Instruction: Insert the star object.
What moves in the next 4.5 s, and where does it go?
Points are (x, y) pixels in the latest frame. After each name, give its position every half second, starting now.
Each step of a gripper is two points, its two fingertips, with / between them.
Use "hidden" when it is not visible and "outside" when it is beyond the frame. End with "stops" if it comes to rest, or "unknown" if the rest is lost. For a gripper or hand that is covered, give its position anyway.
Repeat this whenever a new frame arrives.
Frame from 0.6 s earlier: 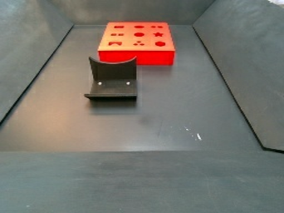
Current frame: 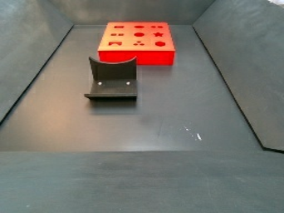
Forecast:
red star peg: hidden hidden (159, 5) (157, 10) (158, 14) (159, 18) (159, 20) (160, 24) (160, 28) (159, 30)
robot gripper: outside outside outside (151, 4)/(163, 6) (151, 8)/(164, 10) (153, 12)/(166, 14) (153, 14)/(166, 16) (153, 19)/(167, 20) (153, 22)/(166, 24) (153, 25)/(165, 27)

